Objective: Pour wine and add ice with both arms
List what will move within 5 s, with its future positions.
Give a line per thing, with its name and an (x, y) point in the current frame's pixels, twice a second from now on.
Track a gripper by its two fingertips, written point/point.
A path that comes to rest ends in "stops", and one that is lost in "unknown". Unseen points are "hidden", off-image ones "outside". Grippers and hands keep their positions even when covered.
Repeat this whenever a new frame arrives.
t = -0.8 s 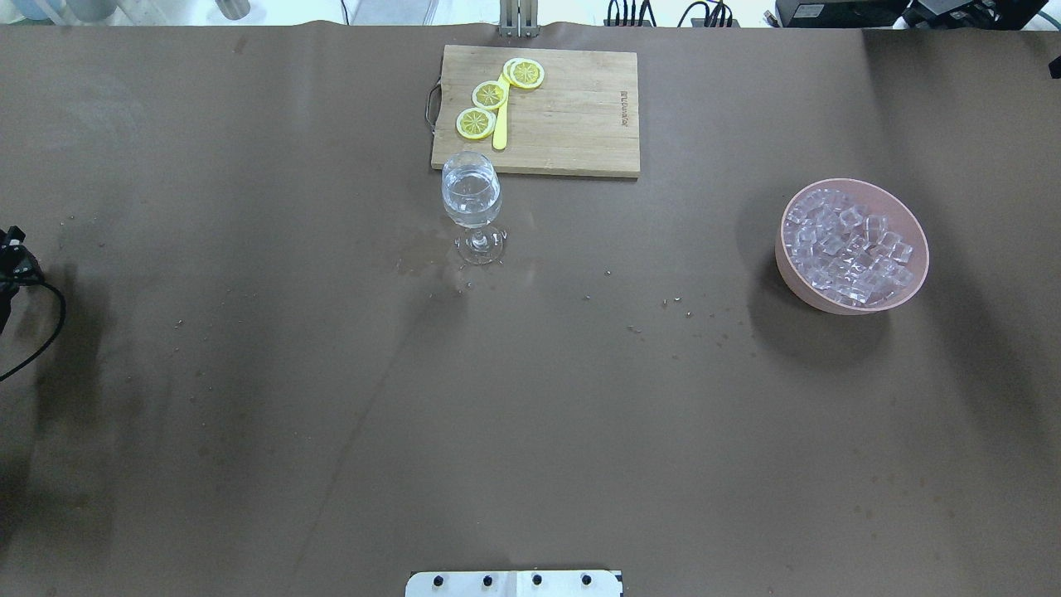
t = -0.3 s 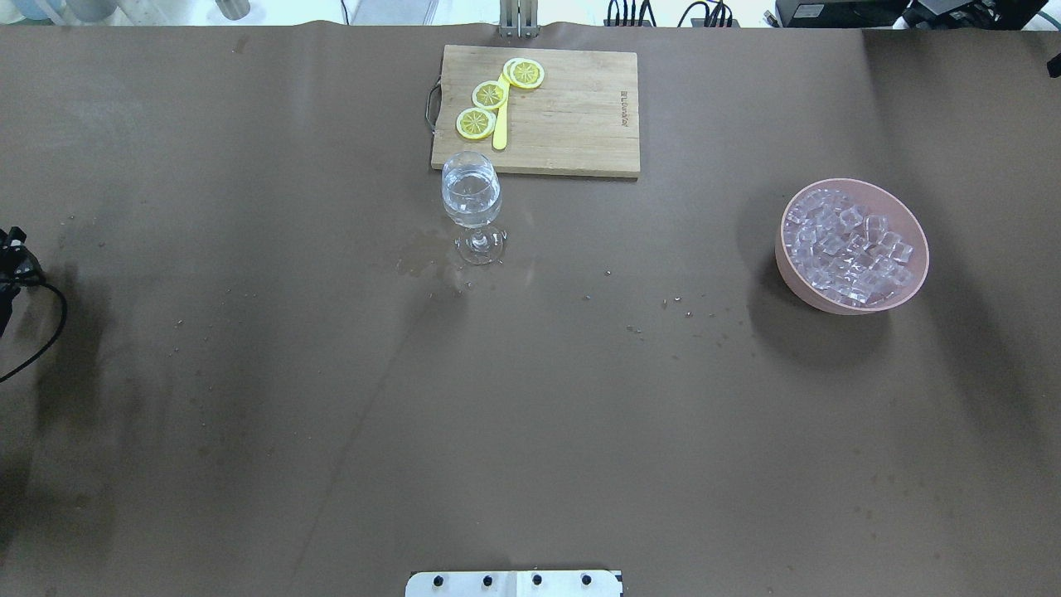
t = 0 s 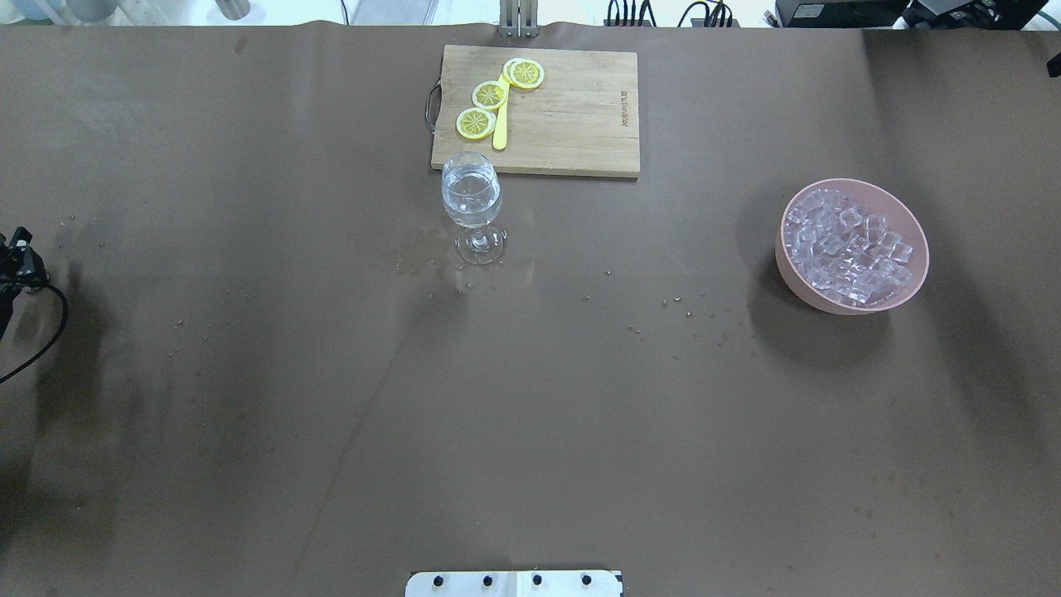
robot's left gripper: (12, 227)/(30, 226) (7, 228)/(36, 226) outside/(54, 226) outside/(30, 232) outside outside outside outside outside outside outside
robot's right gripper: (1046, 81)/outside (1045, 79)/outside (1045, 80)/outside (1045, 79)/outside (1043, 79)/outside (1039, 68)/outside (1044, 54)/outside (1052, 59)/outside outside outside outside

